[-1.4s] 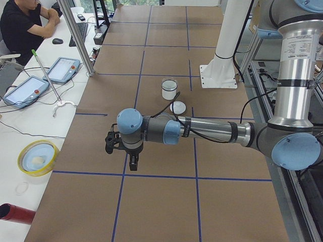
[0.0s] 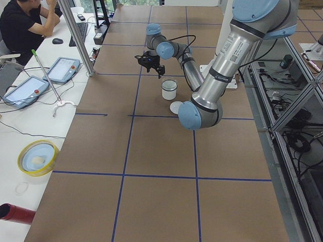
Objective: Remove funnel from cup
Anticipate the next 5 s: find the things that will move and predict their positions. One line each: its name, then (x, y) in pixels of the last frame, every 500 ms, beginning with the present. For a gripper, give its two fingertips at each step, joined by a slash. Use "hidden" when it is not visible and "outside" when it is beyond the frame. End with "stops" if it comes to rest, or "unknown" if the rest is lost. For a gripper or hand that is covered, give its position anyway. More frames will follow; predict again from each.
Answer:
clear glass funnel: (170, 84) (170, 84) (170, 84) (170, 84) (170, 83) (170, 82) (161, 70) (141, 75) (120, 81) (120, 87) (120, 93)
robot's left gripper: (160, 79)/(149, 73) (168, 82)/(158, 77) (167, 83)/(158, 79) (168, 84)/(161, 80) (168, 84)/(162, 82) (165, 80)/(164, 80) (155, 68)/(154, 68) (133, 62)/(133, 62) (114, 75)/(113, 74) (111, 87)/(111, 86) (115, 88)/(114, 88)

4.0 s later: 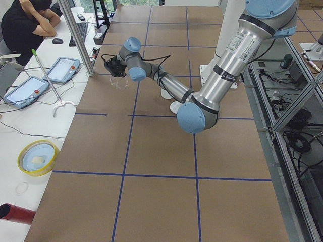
clear glass funnel: (119, 82) (120, 87) (120, 93) (120, 95) stops
robot's left gripper: (113, 76)/(113, 75) (111, 87)/(111, 86) (115, 88)/(114, 88) (117, 91)/(114, 86) (128, 95)/(120, 85) (146, 102)/(139, 92) (168, 107)/(161, 99) (180, 107)/(172, 100) (184, 108)/(177, 101) (182, 107)/(176, 101) (179, 107)/(173, 102)

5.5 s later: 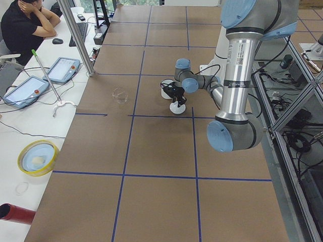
white lid with knob: (178, 107) (176, 103) (172, 93) (169, 86) (168, 84) stops
robot's left gripper: (179, 107)/(174, 103) (178, 104)/(175, 101) (174, 94)/(171, 91) (170, 85)/(166, 82) (169, 82)/(165, 80) (168, 82)/(165, 79) (169, 82)/(165, 80) (169, 82)/(166, 80) (171, 83)/(164, 78) (172, 83)/(163, 76) (163, 85)/(157, 76)

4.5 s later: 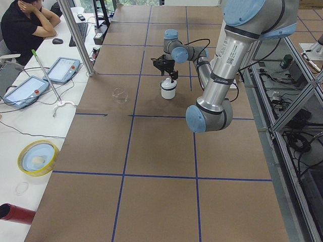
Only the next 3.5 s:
robot's left gripper: (172, 83)/(163, 77) (164, 84)/(158, 76) (144, 97)/(142, 86) (125, 139)/(129, 125) (123, 167)/(128, 149) (123, 170)/(127, 152) (122, 172)/(126, 154) (123, 172)/(128, 154)

